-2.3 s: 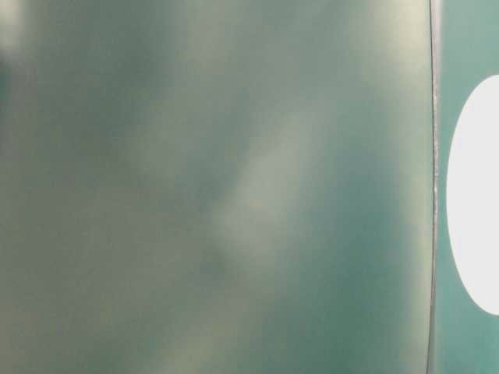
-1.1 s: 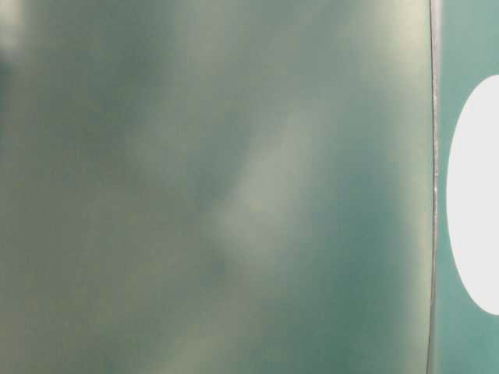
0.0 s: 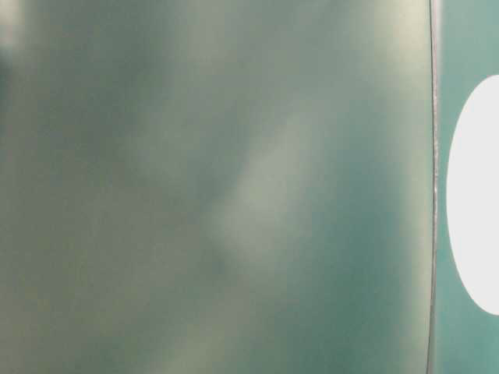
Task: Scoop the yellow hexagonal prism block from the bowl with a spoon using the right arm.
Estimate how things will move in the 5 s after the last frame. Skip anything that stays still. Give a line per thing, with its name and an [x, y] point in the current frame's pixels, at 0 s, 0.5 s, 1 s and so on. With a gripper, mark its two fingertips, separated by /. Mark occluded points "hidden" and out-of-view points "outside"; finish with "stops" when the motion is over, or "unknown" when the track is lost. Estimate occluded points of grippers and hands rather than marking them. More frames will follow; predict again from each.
red plastic spoon: hidden hidden hidden [444, 39] [445, 54] [446, 72] [456, 85] [472, 97] [487, 108] [485, 162] [458, 209]
robot's right gripper: outside outside outside outside [346, 2]/[342, 27] [381, 32]/[381, 56] [404, 77]/[401, 96] [440, 83]/[434, 100] [468, 102]/[458, 121] [464, 161]/[451, 170] [436, 208]/[424, 210]

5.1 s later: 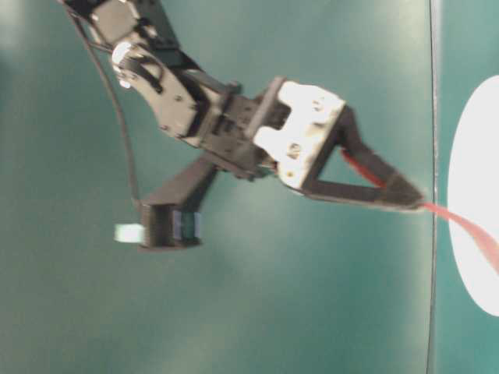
red plastic spoon: [452, 217] [349, 207] [310, 174] [345, 124] [372, 95] [375, 87] hidden hidden hidden hidden hidden
robot's right gripper: [417, 212]/[406, 213] [276, 205]/[280, 208] [259, 158]/[265, 167] [308, 85]/[308, 101] [339, 83]/[335, 97] [324, 11]/[328, 34] outside outside outside outside outside

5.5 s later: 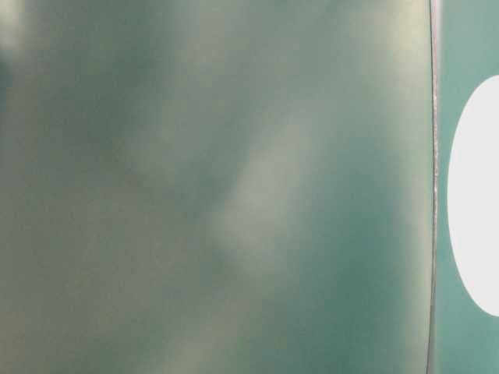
red plastic spoon: hidden hidden hidden hidden hidden hidden hidden hidden hidden [413, 31] [419, 46]
robot's right gripper: outside outside outside outside outside outside outside outside outside outside outside/[343, 17]

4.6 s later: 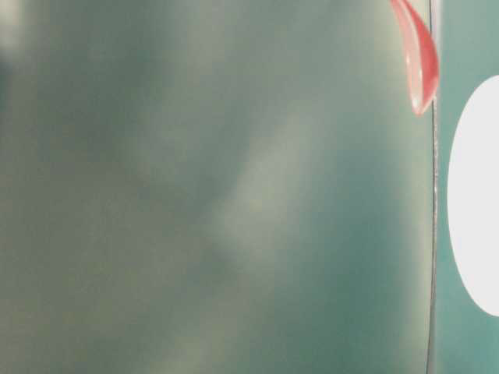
red plastic spoon: [413, 31] [420, 50] [433, 68] [451, 84] [460, 95] [469, 107] [478, 119] [484, 131] [483, 152] [478, 170] [477, 178]
robot's right gripper: outside [335, 12]/[339, 32] [390, 45]/[388, 63] [409, 75]/[401, 87] [427, 84]/[417, 96] [446, 101]/[433, 110] [450, 121]/[437, 129] [461, 129]/[446, 136] [459, 155]/[444, 159] [452, 171]/[439, 172] [447, 181]/[435, 180]

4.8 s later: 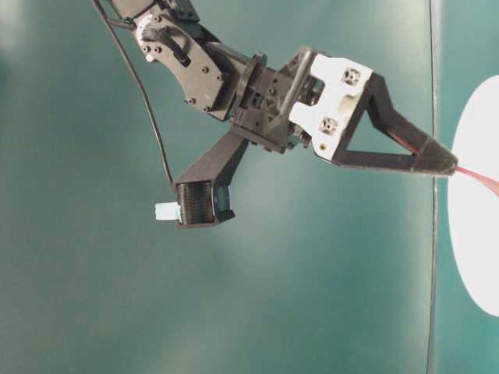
red plastic spoon: [476, 176] [477, 182] [478, 188] [479, 191] [477, 190] [465, 188] [437, 189] [383, 160] [362, 138] [348, 122] [335, 128]
yellow hexagonal block: hidden hidden hidden hidden hidden hidden [472, 266] [401, 232] [373, 208] [353, 187] [339, 193]
robot's right gripper: [450, 177]/[437, 176] [442, 189]/[432, 186] [451, 189]/[439, 186] [451, 195]/[439, 191] [450, 187]/[438, 184] [436, 182]/[426, 180] [395, 182]/[389, 178] [348, 132]/[346, 132] [321, 86]/[319, 93] [317, 80]/[316, 88] [307, 85]/[306, 91]

